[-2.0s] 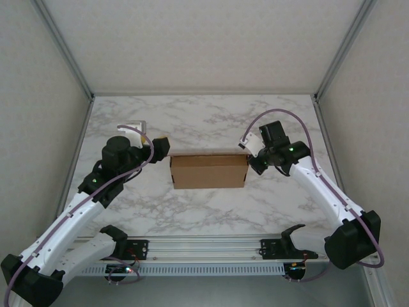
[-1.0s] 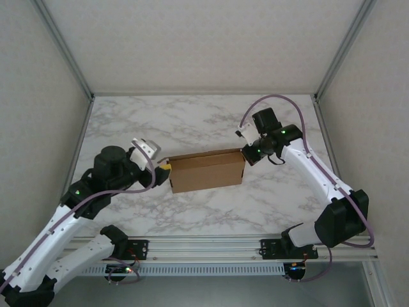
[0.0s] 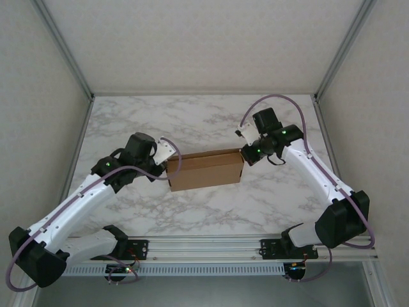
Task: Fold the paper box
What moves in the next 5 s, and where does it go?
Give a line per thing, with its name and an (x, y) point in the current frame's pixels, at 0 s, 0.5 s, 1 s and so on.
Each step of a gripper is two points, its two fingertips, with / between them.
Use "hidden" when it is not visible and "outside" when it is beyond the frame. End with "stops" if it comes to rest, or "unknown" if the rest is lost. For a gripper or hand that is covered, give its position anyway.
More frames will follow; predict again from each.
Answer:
brown cardboard box: (205, 169) (206, 164) (207, 160) (205, 159) (205, 159) (204, 160) (203, 161) (203, 162) stops
robot's left gripper: (161, 159)/(162, 160) (166, 154)/(166, 154) (168, 147)/(169, 147) (167, 142)/(167, 142) (167, 142)/(167, 142) (166, 143)/(166, 143) (164, 146)/(164, 146) (164, 149)/(164, 149) (163, 153)/(163, 153) stops
robot's right gripper: (245, 155)/(245, 155) (246, 154)/(246, 154) (245, 152)/(245, 152) (243, 152)/(243, 152) (243, 152)/(243, 152) (244, 153)/(244, 153) (241, 152)/(242, 152) (242, 154)/(242, 154) (241, 156)/(244, 156) (239, 152)/(248, 150) (239, 144)/(242, 144)

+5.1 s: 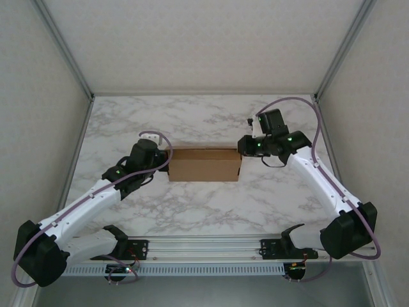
brown cardboard box: (204, 164) (204, 164) (204, 164) (204, 164) (204, 164) (204, 164) (204, 164) (204, 164) (204, 167) (205, 174) (205, 179)
robot's left gripper: (165, 153)/(165, 153) (161, 157)/(169, 157) (160, 152)/(170, 152) (159, 154)/(169, 152) (161, 158)/(168, 155) (161, 158)/(168, 155) (163, 158)/(168, 156) (163, 158)/(167, 156) (165, 160)/(168, 159) (166, 173)/(168, 172) (166, 180)/(168, 179)
robot's right gripper: (239, 148)/(243, 148) (240, 154)/(243, 155) (240, 154)/(243, 155) (240, 155)/(243, 156) (242, 157)/(249, 158) (239, 152)/(247, 153) (239, 154)/(244, 155) (239, 153)/(243, 154) (239, 160)/(243, 161) (241, 174)/(244, 174) (241, 185)/(244, 184)

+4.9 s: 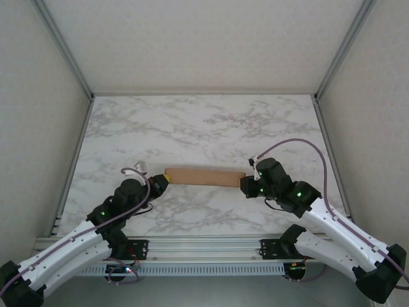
brown cardboard box: (205, 178) (206, 182) (205, 182) (204, 183) (203, 172) (205, 156) stops
robot's left gripper: (166, 178)/(167, 177) (167, 198)/(170, 197) (168, 196)/(175, 193) (161, 183)/(172, 179) (167, 174)/(173, 172) (170, 158)/(179, 155) (147, 130)/(169, 125) (108, 153)/(132, 146) (105, 153)/(127, 146) (109, 148)/(131, 143) (109, 148)/(131, 143)
robot's right gripper: (241, 183)/(244, 183) (241, 200)/(244, 200) (236, 199)/(245, 199) (236, 192)/(245, 193) (233, 177)/(238, 179) (234, 160)/(239, 162) (240, 138)/(262, 140) (251, 149)/(275, 145) (275, 154)/(296, 158) (266, 148)/(287, 149) (266, 148)/(287, 149)

